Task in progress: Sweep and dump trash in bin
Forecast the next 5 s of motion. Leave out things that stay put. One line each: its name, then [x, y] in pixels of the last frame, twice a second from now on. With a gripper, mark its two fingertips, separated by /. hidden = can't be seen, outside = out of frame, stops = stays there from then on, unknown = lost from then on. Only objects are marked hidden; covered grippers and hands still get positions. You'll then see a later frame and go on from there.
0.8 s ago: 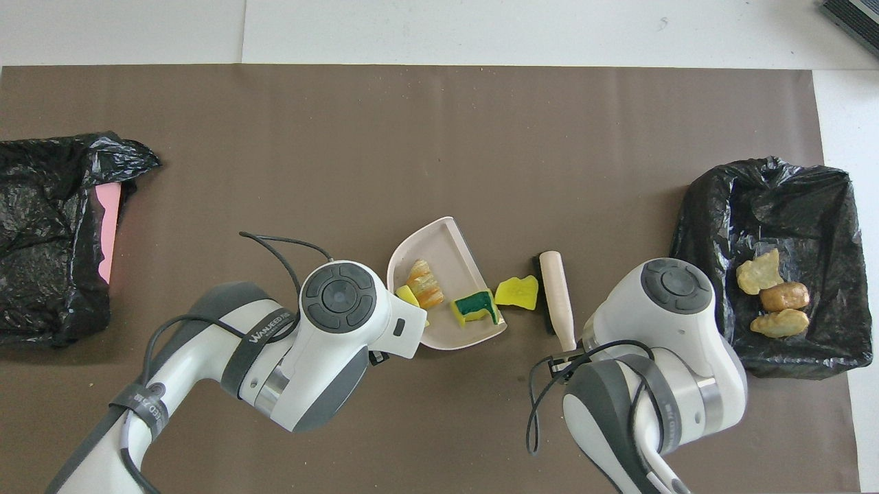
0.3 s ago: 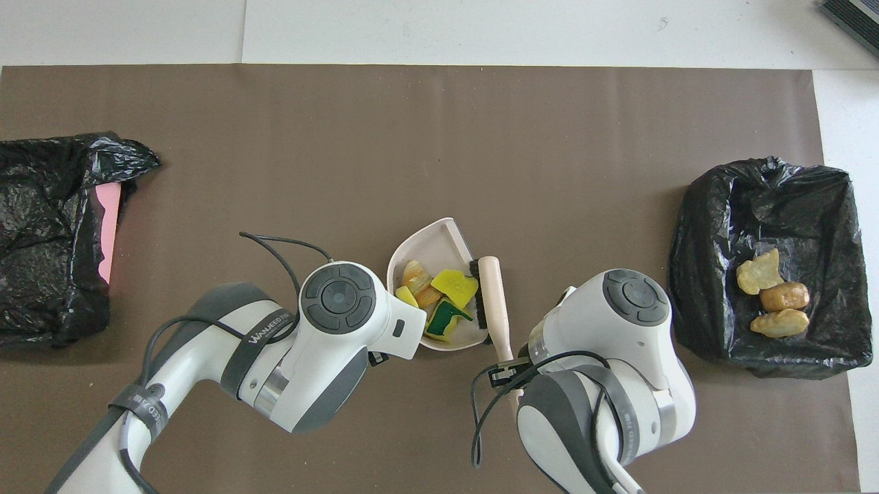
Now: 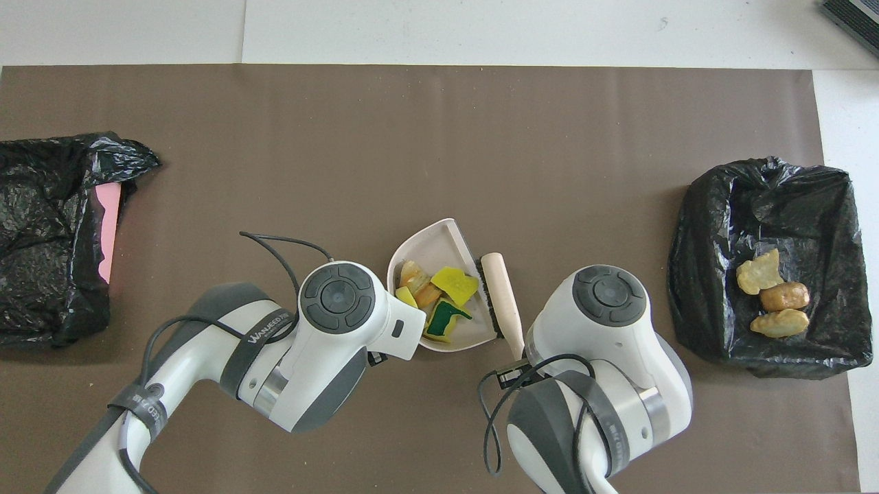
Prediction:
beige dustpan: [433, 291] [387, 272] [341, 253] [176, 208] [69, 210] [0, 214] hidden hidden hidden [72, 219] [220, 199]
beige hand brush: [514, 333] [512, 344] [511, 355] [458, 396] [455, 406] stops
yellow sponge piece: [455, 285] [411, 267] [367, 248] [206, 198] [86, 197] [10, 207] [14, 221] [7, 211] [7, 211] hidden hidden
green and yellow sponge piece: [445, 320] [399, 303] [354, 286] [203, 243] [82, 238] [2, 248] [4, 275] [14, 277] [14, 277] [14, 277] hidden
small yellow sponge piece: [408, 301] [361, 286] [314, 271] [155, 237] hidden hidden hidden hidden hidden hidden hidden
striped bread roll: [419, 284] [373, 264] [328, 244] [162, 204] hidden hidden hidden hidden hidden hidden hidden
robot's left gripper: [369, 331]/[362, 315] [359, 325]/[354, 308] [258, 288]/[253, 270] [82, 265]/[72, 247] outside outside outside outside outside outside [174, 272]/[154, 263]
robot's right gripper: [534, 380]/[520, 384] [541, 386]/[526, 390] [526, 414]/[509, 415] [463, 452]/[447, 452] [464, 457]/[449, 457] [467, 465]/[447, 466] [482, 438]/[427, 439] [503, 386]/[442, 388] [565, 321]/[498, 323] [631, 276]/[560, 273] [677, 262]/[604, 255]

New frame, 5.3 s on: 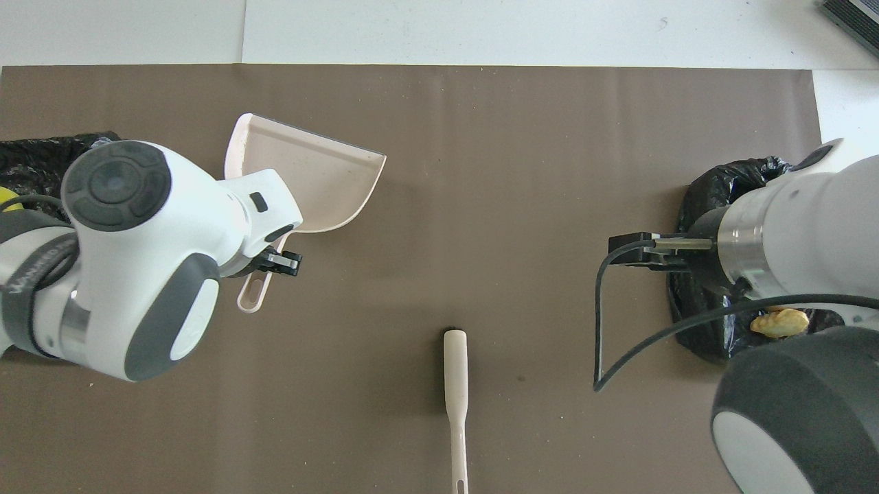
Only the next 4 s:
beige dustpan: [301, 189] [412, 192] [436, 186] [454, 201] [450, 207] stops
robot's left gripper: [279, 263]/[259, 258] [419, 254]/[401, 254] [446, 247]/[428, 248] [462, 258]/[445, 259] [463, 253]/[428, 254] [377, 232]/[317, 235] [194, 227]/[123, 221] [67, 258]/outside [61, 258]/outside
robot's right gripper: [695, 261]/[620, 255] [757, 264]/[678, 261] [823, 255]/[745, 254] [869, 257]/[791, 250] outside/[804, 254] outside/[805, 258] outside/[802, 259] [866, 256]/[785, 257] [869, 256]/[788, 256]

